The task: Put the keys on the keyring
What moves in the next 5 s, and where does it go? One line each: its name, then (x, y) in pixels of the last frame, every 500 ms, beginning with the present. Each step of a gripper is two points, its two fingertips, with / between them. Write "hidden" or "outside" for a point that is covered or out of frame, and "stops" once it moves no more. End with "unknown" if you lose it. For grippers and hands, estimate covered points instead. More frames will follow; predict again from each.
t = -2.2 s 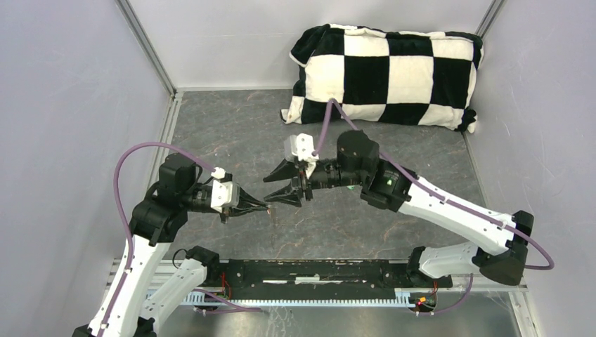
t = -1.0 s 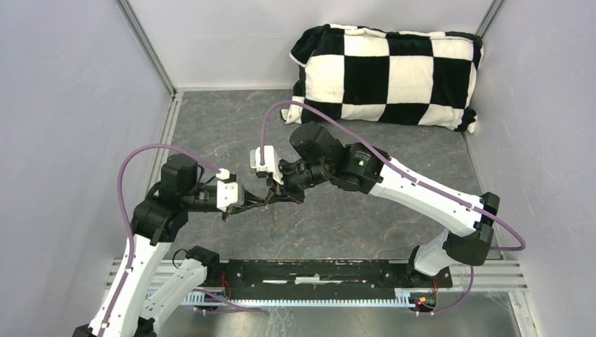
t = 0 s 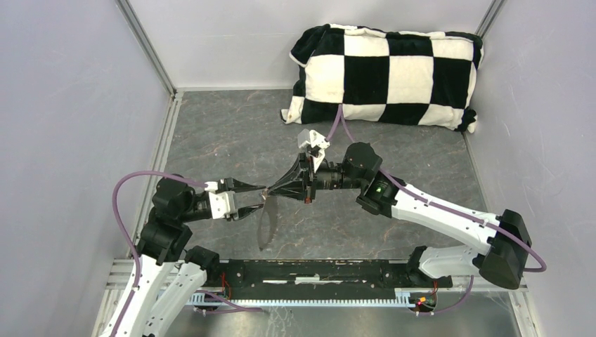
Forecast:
large metal keyring plate: (267, 221) (277, 212) (268, 212) (269, 212) (267, 210) (267, 199) (267, 189) (267, 181) (267, 178) (270, 175) (279, 195)
key with yellow tag: (264, 195) (260, 198) (257, 197) (258, 199) (259, 197) (261, 186) (263, 175) (265, 167) (266, 164) (270, 169) (291, 222)
robot's left gripper: (266, 188)/(269, 202) (265, 191)/(267, 201) (260, 190)/(262, 199) (259, 195)/(261, 203) (263, 196)/(263, 203) (260, 188)/(263, 211) (260, 195)/(264, 228) (265, 194)/(269, 224) (268, 177)/(276, 207) (266, 187)/(266, 187) (266, 185)/(266, 185)
robot's right gripper: (268, 190)/(268, 190) (263, 190)/(263, 190) (264, 190)/(264, 190) (262, 193)/(262, 193) (260, 192)/(260, 192) (262, 189)/(262, 189) (265, 172)/(265, 172) (266, 153)/(266, 153) (264, 150)/(264, 150) (268, 153)/(268, 153) (282, 182)/(295, 157)

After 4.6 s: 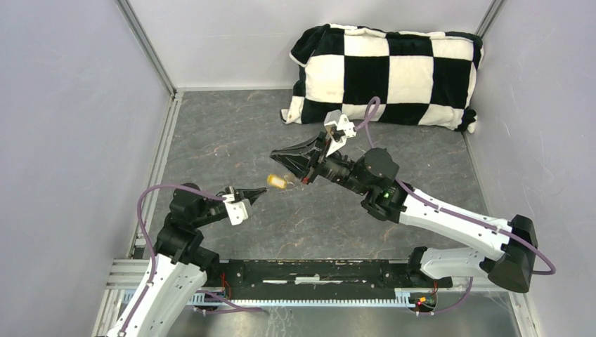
large metal keyring plate: (277, 174) (279, 203) (280, 215) (280, 213) (285, 193) (302, 197) (298, 216) (298, 232) (285, 233) stops
key with yellow tag: (277, 182) (296, 236) (299, 251) (299, 247) (301, 224) (312, 209) (305, 227) (305, 259) (286, 258) stops
robot's left gripper: (266, 189)/(266, 189) (268, 188)/(268, 188) (275, 195)/(275, 195) (275, 194)/(275, 195) (271, 187)/(264, 202) (273, 172)/(270, 204) (280, 190)/(276, 221) (273, 193)/(267, 220) (269, 210)/(266, 226) (267, 212)/(266, 220) (264, 215)/(264, 218)
robot's right gripper: (271, 153)/(271, 152) (287, 181)/(301, 158) (286, 195)/(295, 178) (282, 201)/(282, 200) (286, 184)/(286, 184) (302, 190)/(302, 190) (296, 209)/(296, 209) (297, 230)/(296, 230) (280, 226)/(280, 226) stops

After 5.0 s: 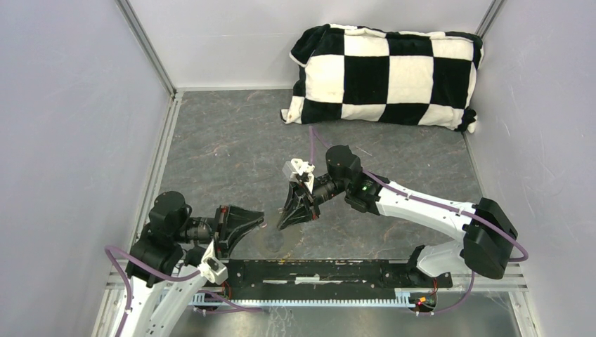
large metal keyring plate: (282, 235) (281, 236) (282, 236) (282, 237) (282, 238) (282, 238) (282, 242) (282, 242) (273, 239) (262, 236) (276, 232)
key with yellow tag: (284, 258) (286, 257) (289, 256) (289, 257) (290, 259) (292, 260) (298, 263) (295, 263) (285, 254) (242, 252) (291, 248)
robot's left gripper: (264, 216)/(264, 218) (263, 219)/(263, 221) (263, 220)/(263, 221) (262, 217)/(262, 221) (262, 221)/(263, 224) (263, 224)/(263, 226) (264, 230)/(264, 231) (263, 230)/(263, 230) (263, 227)/(263, 227) (263, 228)/(263, 228) (266, 220)/(266, 220)
robot's right gripper: (277, 227)/(277, 226) (278, 227)/(277, 227) (278, 228)/(278, 227) (278, 229)/(278, 229) (278, 230)/(278, 229) (278, 230)/(278, 230) (278, 234)/(278, 233) (279, 234)/(279, 234) (278, 232)/(277, 230) (282, 224)/(278, 209) (285, 207)/(283, 188)

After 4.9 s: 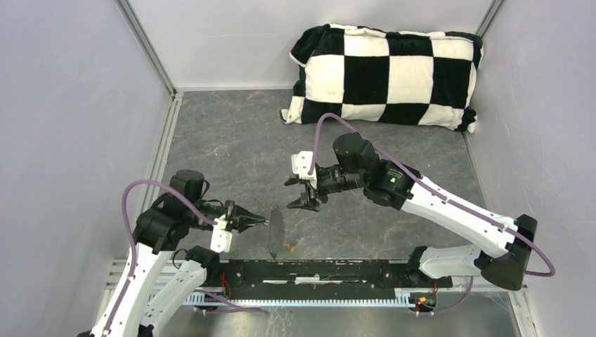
large metal keyring plate: (276, 232) (275, 230) (275, 229) (273, 229) (267, 225) (269, 233) (274, 232) (274, 236) (256, 242) (262, 238) (267, 235)
key with yellow tag: (292, 248) (284, 248) (279, 248) (289, 248) (271, 246) (275, 256) (299, 251) (300, 252) (261, 261) (270, 257) (274, 255)
robot's left gripper: (266, 220)/(266, 220) (265, 214)/(265, 214) (264, 213)/(264, 213) (264, 213)/(264, 213) (262, 204)/(262, 227) (264, 211)/(264, 219) (267, 216)/(266, 226) (266, 220)/(266, 223) (265, 215)/(264, 225) (263, 217)/(263, 225) (265, 220)/(265, 225)
robot's right gripper: (287, 206)/(285, 186) (273, 221)/(270, 207) (267, 218)/(267, 214) (266, 215)/(266, 213) (272, 215)/(272, 215) (268, 219)/(268, 219) (266, 220)/(266, 220) (265, 225)/(265, 225) (264, 229)/(264, 229) (267, 224)/(267, 224) (266, 223)/(266, 223)

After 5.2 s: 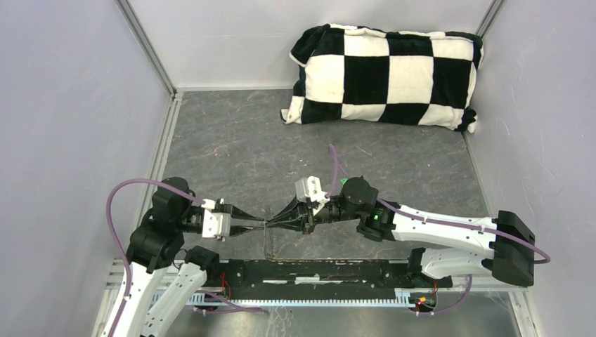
large metal keyring plate: (268, 235) (271, 235) (272, 234) (269, 234) (268, 231) (270, 227) (273, 223) stops
key with yellow tag: (271, 255) (281, 256) (289, 250) (281, 253) (282, 249) (278, 246) (278, 243) (285, 243) (285, 242) (282, 242) (277, 243)
robot's left gripper: (265, 221)/(265, 226) (265, 224)/(265, 224) (265, 221)/(264, 228) (265, 211)/(265, 228) (262, 202)/(265, 233) (262, 202)/(264, 233) (260, 194)/(264, 227) (256, 197)/(261, 229) stops
robot's right gripper: (265, 223)/(265, 223) (264, 223)/(264, 223) (264, 224)/(264, 224) (264, 223)/(264, 223) (264, 220)/(264, 220) (268, 213)/(268, 213) (271, 209)/(271, 209) stops

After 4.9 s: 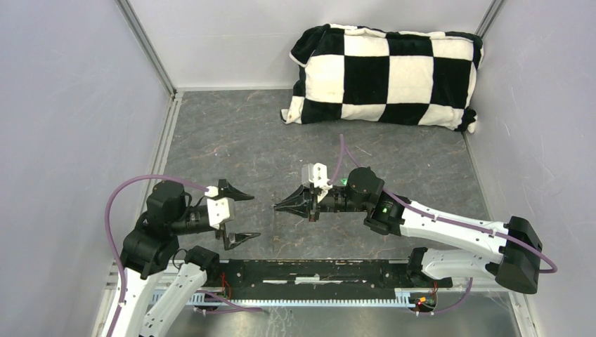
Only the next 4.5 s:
large metal keyring plate: (274, 221) (273, 222) (273, 227) (272, 230) (270, 229) (268, 229) (266, 229) (265, 229) (265, 224) (268, 224)
robot's left gripper: (255, 199)/(260, 231) (256, 201)/(261, 234) (260, 203)/(262, 232) (263, 211)/(263, 225) (264, 214)/(264, 223) (264, 216)/(264, 219) (264, 218)/(264, 218) (262, 215)/(262, 215) stops
robot's right gripper: (274, 206)/(274, 206) (273, 209)/(273, 209) (272, 214)/(272, 214) (269, 217)/(269, 217) (265, 217)/(265, 217) (264, 218)/(264, 218) (264, 219)/(264, 219) (267, 229)/(264, 215) (271, 224)/(269, 209) (261, 222)/(259, 211)

